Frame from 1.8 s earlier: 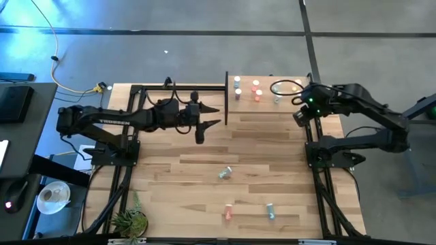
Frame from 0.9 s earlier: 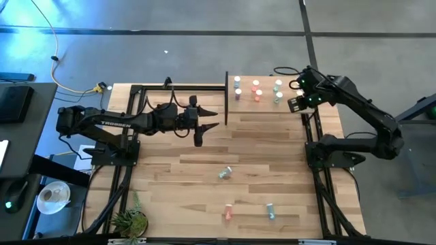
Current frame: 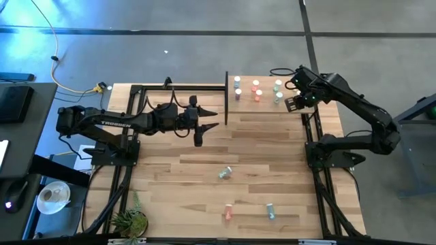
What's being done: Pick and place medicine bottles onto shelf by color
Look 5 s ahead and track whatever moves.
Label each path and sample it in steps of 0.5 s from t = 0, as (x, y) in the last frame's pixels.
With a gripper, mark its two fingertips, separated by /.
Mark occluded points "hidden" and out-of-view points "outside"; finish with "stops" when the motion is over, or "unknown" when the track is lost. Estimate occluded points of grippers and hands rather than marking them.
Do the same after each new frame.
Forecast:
robot's left gripper: (218, 115)/(219, 123) (218, 114)/(219, 123) (218, 114)/(219, 123) (218, 114)/(219, 123) (218, 114)/(219, 123) (218, 114)/(219, 123) (218, 114)/(219, 123) (218, 115)/(219, 123) (218, 115)/(219, 123) (217, 116)/(219, 124) (216, 130)/(217, 138)
robot's right gripper: (299, 104)/(303, 103) (297, 106)/(302, 104) (297, 106)/(302, 104) (297, 106)/(302, 104) (297, 106)/(302, 104) (297, 106)/(302, 105) (296, 108)/(302, 107) (297, 106)/(306, 104) (299, 105)/(308, 102) (294, 104)/(302, 101) (288, 112)/(294, 108)

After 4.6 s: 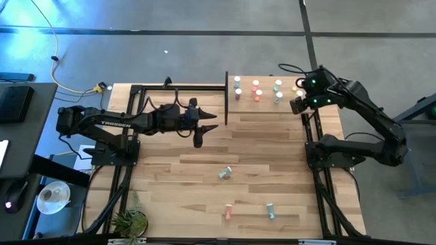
blue medicine bottle: (270, 211) (270, 211) (270, 211) (270, 211) (270, 211) hidden hidden hidden hidden (255, 193) (246, 181)
robot's left gripper: (217, 117)/(218, 125) (217, 135)/(217, 143) (218, 155)/(218, 163) (218, 156)/(218, 164) (218, 152)/(219, 160) (218, 152)/(219, 160) (218, 152)/(219, 160) (218, 152)/(219, 160) (218, 152)/(219, 160) (218, 155)/(218, 163) (217, 161)/(216, 168)
robot's right gripper: (293, 105)/(301, 103) (288, 113)/(294, 109) (280, 120)/(286, 115) (271, 147)/(279, 142) (270, 179)/(278, 174) (269, 203)/(277, 199) (267, 214)/(275, 209) (270, 217)/(277, 212) (271, 215)/(275, 212) (264, 207)/(267, 205) (247, 187)/(249, 185)

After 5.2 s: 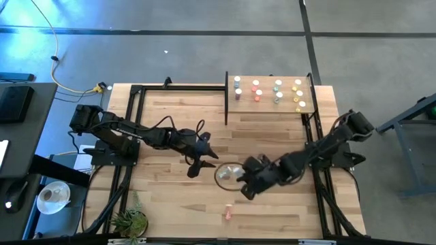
blue medicine bottle: (240, 174) (230, 162) (229, 159) (228, 157) (228, 154) (227, 154) (224, 143) (221, 133) (219, 122) (226, 111) (234, 100)
robot's left gripper: (218, 159)/(216, 167) (224, 155)/(221, 166) (225, 150)/(222, 161) (225, 151)/(222, 162) (226, 147)/(223, 157) (225, 149)/(224, 155) (225, 149)/(224, 154) (225, 145)/(224, 150) (225, 123)/(224, 128) (222, 93)/(223, 98) (232, 94)/(232, 99)
robot's right gripper: (242, 178)/(243, 176) (232, 166)/(233, 163) (228, 165)/(229, 162) (228, 160)/(229, 158) (229, 157)/(230, 154) (229, 156)/(230, 153) (229, 155)/(230, 152) (229, 154)/(231, 145) (239, 124)/(242, 115) (250, 99)/(255, 91) (266, 85)/(273, 78)

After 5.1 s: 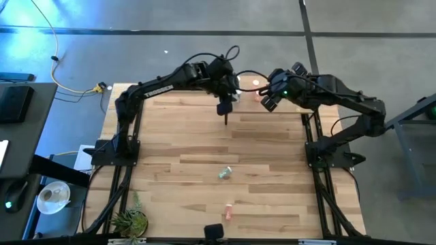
robot's left gripper: (234, 95)/(235, 100) (236, 102)/(237, 107) (237, 104)/(237, 108) (237, 103)/(238, 108) (237, 102)/(238, 108) (236, 100)/(237, 106) (230, 101)/(231, 107) (226, 133)/(226, 140) (219, 153)/(219, 159) (215, 159)/(215, 166) (214, 164)/(214, 170)
robot's right gripper: (267, 85)/(274, 78) (270, 86)/(277, 79) (271, 86)/(277, 79) (270, 88)/(276, 81) (270, 88)/(276, 81) (271, 89)/(277, 82) (269, 95)/(274, 87) (271, 119)/(276, 111) (266, 137)/(270, 130) (258, 151)/(262, 143) (249, 154)/(252, 146)

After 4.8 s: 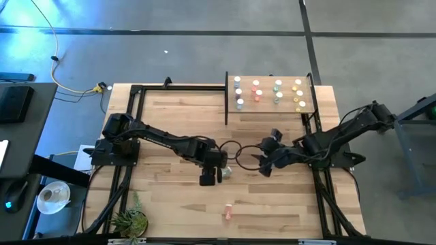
green medicine bottle: (225, 173) (225, 173) hidden hidden hidden (233, 172) (253, 164) (260, 158) (262, 153) (264, 150) (267, 150)
robot's left gripper: (214, 162)/(214, 169) (215, 163)/(215, 171) (222, 168)/(223, 177) (223, 170)/(224, 180) (222, 170)/(224, 179) (225, 170)/(225, 173) (250, 166)/(250, 170) (267, 157)/(266, 161) (269, 151)/(269, 156) stops
robot's right gripper: (252, 154)/(255, 146) (250, 154)/(252, 146) (250, 154)/(253, 146) (250, 154)/(253, 146) (250, 154)/(253, 146) (257, 155)/(258, 146) (268, 155)/(268, 146) (270, 156)/(269, 147) (271, 156)/(270, 147) (271, 154)/(271, 145) (271, 152)/(271, 147)

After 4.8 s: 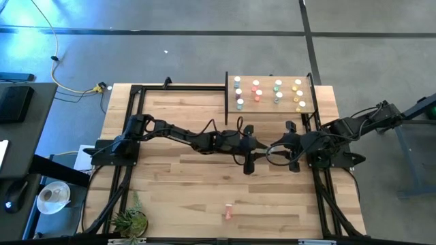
green medicine bottle: (264, 150) (271, 150) (277, 132) (284, 110) (287, 102) (282, 102) hidden hidden hidden hidden hidden
robot's left gripper: (269, 148)/(270, 154) (268, 147)/(268, 154) (257, 141)/(258, 151) (244, 143)/(245, 152) (231, 142)/(232, 151) stops
robot's right gripper: (271, 152)/(271, 147) (271, 151)/(271, 145) (273, 137)/(274, 131) (284, 108)/(287, 103) (284, 104)/(288, 100) (281, 106)/(285, 103) (279, 105)/(283, 102) (277, 107)/(280, 104) (277, 107)/(280, 103) stops

